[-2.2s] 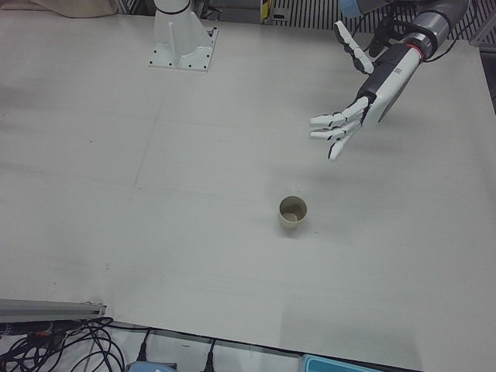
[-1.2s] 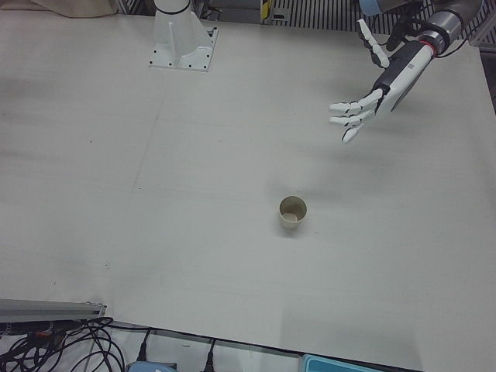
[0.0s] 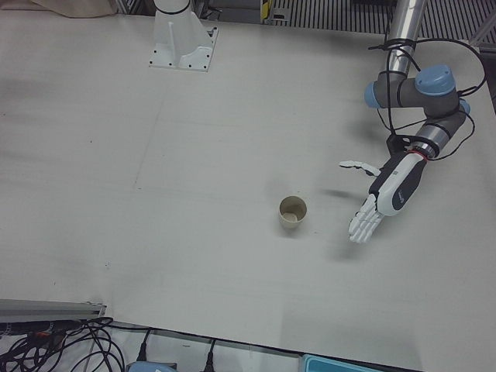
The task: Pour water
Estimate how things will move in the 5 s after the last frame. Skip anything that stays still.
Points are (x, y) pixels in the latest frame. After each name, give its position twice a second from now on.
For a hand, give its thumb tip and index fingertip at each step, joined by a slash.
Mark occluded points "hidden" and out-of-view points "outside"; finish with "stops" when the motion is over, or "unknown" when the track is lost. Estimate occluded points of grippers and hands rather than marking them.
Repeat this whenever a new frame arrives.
beige cup: (292, 212) (292, 212) (292, 212) (292, 212) (290, 211) (287, 210) (283, 208) (279, 207) (268, 201) (246, 186) (226, 174)
white five-fingered robot hand: (340, 164)/(350, 232) (327, 174)/(333, 244) (312, 182)/(317, 247) (297, 189)/(302, 250) (287, 190)/(289, 250) (279, 188)/(278, 248) (277, 189)/(272, 236) (274, 189)/(266, 224) (263, 183)/(253, 212) (240, 167)/(229, 198) (219, 153)/(208, 186)

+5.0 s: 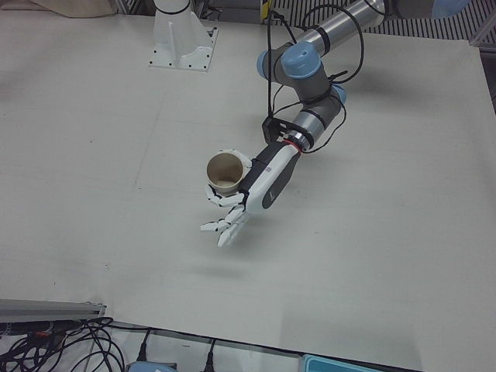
beige cup: (226, 174) (225, 173) (224, 172) (222, 171) (221, 171) (221, 171) (220, 171) (222, 171) (218, 169) (206, 167) (190, 163)
white five-fingered robot hand: (219, 153)/(208, 186) (218, 152)/(206, 185) (217, 151)/(205, 185) (215, 150)/(203, 183) (214, 150)/(202, 183) (214, 150)/(201, 183) (214, 150)/(201, 184) (215, 149)/(202, 183) (211, 148)/(198, 182) (200, 146)/(186, 179) (185, 143)/(171, 176)

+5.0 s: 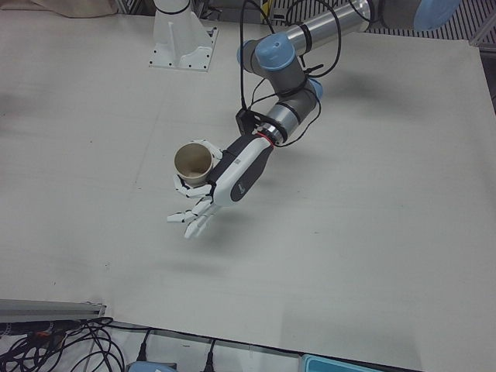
beige cup: (195, 164) (152, 153) (110, 142) (67, 130) (50, 121) (42, 112) (54, 113) (125, 143) (196, 173) (245, 189) (267, 193)
white five-fingered robot hand: (189, 143)/(175, 177) (149, 135)/(136, 166) (109, 127)/(96, 155) (69, 118)/(56, 145) (53, 108)/(37, 136) (45, 99)/(26, 130) (57, 99)/(36, 131) (125, 126)/(107, 159) (192, 154)/(179, 186) (238, 169)/(227, 201) (259, 172)/(248, 205)

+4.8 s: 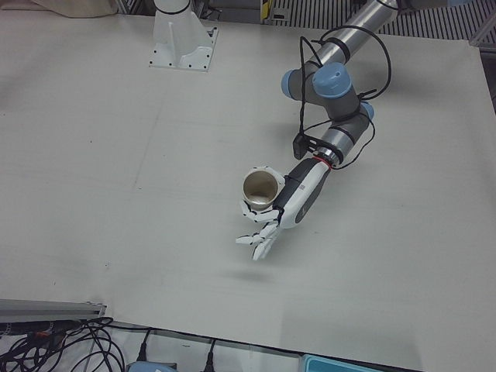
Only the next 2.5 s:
beige cup: (261, 191) (279, 198) (296, 206) (309, 212) (310, 213) (315, 216)
white five-fingered robot hand: (253, 170)/(242, 202) (270, 178)/(260, 209) (286, 187)/(278, 216) (299, 193)/(292, 222) (301, 195)/(293, 223) (307, 198)/(299, 225)

